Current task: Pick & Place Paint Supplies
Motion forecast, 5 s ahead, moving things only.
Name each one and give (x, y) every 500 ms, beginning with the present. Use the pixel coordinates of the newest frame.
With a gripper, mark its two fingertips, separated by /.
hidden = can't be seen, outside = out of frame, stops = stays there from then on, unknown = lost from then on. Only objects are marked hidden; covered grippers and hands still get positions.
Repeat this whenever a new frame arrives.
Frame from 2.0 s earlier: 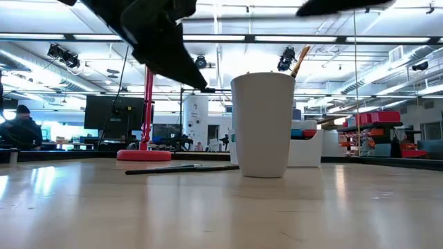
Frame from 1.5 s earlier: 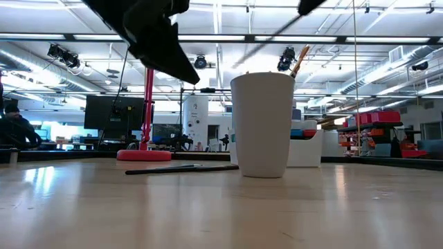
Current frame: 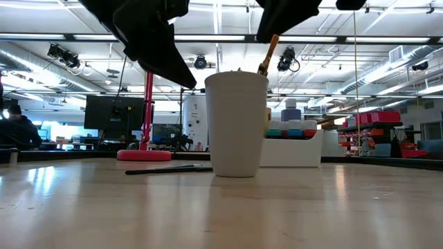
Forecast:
thin black paintbrush: (174, 167) (174, 167) (174, 167) (174, 167) (173, 166) (165, 166) stops
robot's left gripper: (194, 85)/(195, 83) (173, 124)/(176, 122) (182, 131)/(189, 129) (189, 167)/(197, 169) (191, 177)/(192, 177) (184, 138)/(184, 138) (184, 141)/(186, 141) (185, 174)/(190, 175) (186, 175)/(190, 175) (167, 178)/(171, 179) (151, 179)/(155, 180)
robot's right gripper: (263, 42)/(260, 42) (267, 34)/(260, 35) (279, 10)/(272, 15) (278, 10)/(271, 15) (283, 6)/(275, 13) (296, 34)/(286, 39) (265, 16)/(256, 26) (265, 33)/(255, 39) (260, 40)/(252, 44) (257, 28)/(250, 35) (263, 23)/(253, 32)

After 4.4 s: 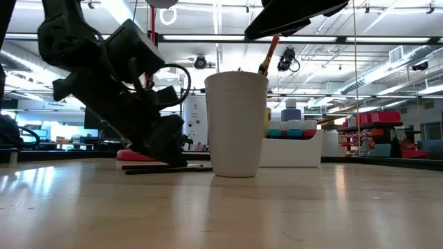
thin black paintbrush: (163, 167) (162, 167) (161, 167) (160, 167) hidden hidden hidden hidden hidden hidden (249, 28)
robot's left gripper: (171, 176)/(175, 178) (152, 179)/(156, 179) (156, 180)/(160, 182) (158, 180)/(159, 180) (171, 132)/(172, 132) outside outside outside outside outside outside
robot's right gripper: (256, 29)/(249, 36) (263, 23)/(253, 32) (268, 20)/(257, 29) (269, 11)/(258, 22) outside/(248, 4) outside outside outside outside outside (259, 11)/(259, 12)

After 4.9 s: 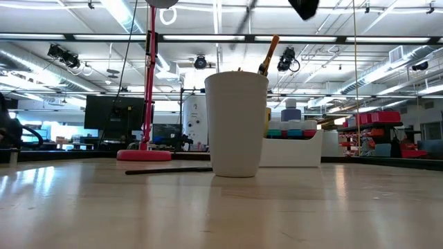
thin black paintbrush: (248, 11) (249, 98) hidden hidden hidden hidden hidden hidden hidden hidden hidden
thin black paintbrush: (183, 170) (183, 170) (183, 170) (183, 170) (183, 170) (183, 170) (183, 170) (184, 170) (182, 157) (164, 93) (154, 54)
robot's left gripper: outside outside outside (178, 64)/(181, 56) (167, 153)/(171, 155) (167, 161)/(171, 162) (162, 184)/(168, 187) (157, 188)/(159, 189) (157, 187)/(158, 187) (150, 127)/(151, 128) (134, 18)/(135, 18)
robot's right gripper: outside (253, 53)/(254, 56) (244, 53)/(245, 58) (225, 1)/(224, 14) outside/(223, 12) outside/(223, 11) outside/(221, 9) outside/(221, 8) outside/(221, 8) outside outside

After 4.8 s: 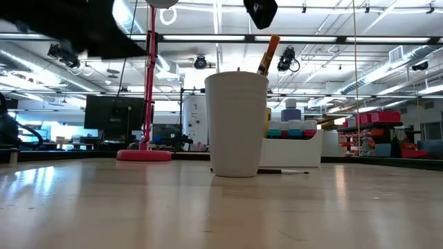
thin black paintbrush: (154, 54) hidden hidden hidden hidden (258, 1) hidden (239, 12) (246, 68) hidden hidden
robot's left gripper: (145, 58)/(145, 58) outside outside outside outside outside outside outside outside outside outside
robot's right gripper: outside outside outside outside outside outside outside outside (250, 33)/(250, 34) (243, 44)/(244, 48) (276, 1)/(274, 11)

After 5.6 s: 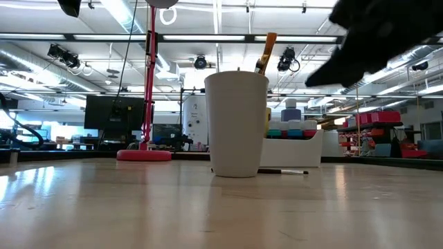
black paintbrush with silver ferrule: (260, 171) (260, 171) (260, 171) (259, 171) (278, 150) (380, 158) (440, 172) (441, 172) (441, 172) (440, 172) (436, 172)
robot's left gripper: outside (150, 2)/outside (160, 17)/(161, 14) (161, 19)/(161, 16) (160, 16)/(161, 12) (160, 15)/(161, 12) (160, 16)/(160, 12) (160, 16)/(160, 12) (161, 18)/(162, 15) (167, 22)/(167, 19) (167, 22)/(167, 19)
robot's right gripper: (308, 79)/(306, 83) (303, 140)/(301, 141) (285, 177)/(284, 175) (284, 182)/(285, 181) (309, 159)/(309, 159) (328, 54)/(328, 54) (328, 8)/(327, 8) (396, 103)/(398, 101) (427, 162)/(434, 157) (430, 179)/(434, 176) (419, 175)/(419, 175)

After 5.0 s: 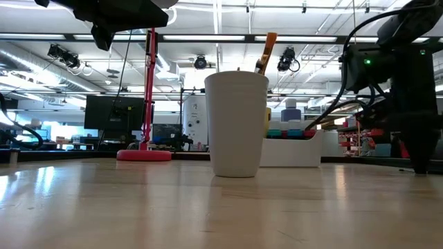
black paintbrush with silver ferrule: (436, 172) (412, 171) (404, 170) (426, 169) (431, 169) (431, 169) (431, 169) (431, 169) (430, 169) (429, 169) (424, 169)
robot's right gripper: (419, 175)/(419, 175) (341, 137)/(341, 137) (330, 128)/(330, 128) (366, 150)/(373, 145) (379, 154)/(392, 149) (398, 166)/(414, 162) (396, 170)/(413, 167) (401, 169)/(418, 165) (401, 171)/(420, 169) (399, 172)/(416, 171) (382, 169)/(393, 168)

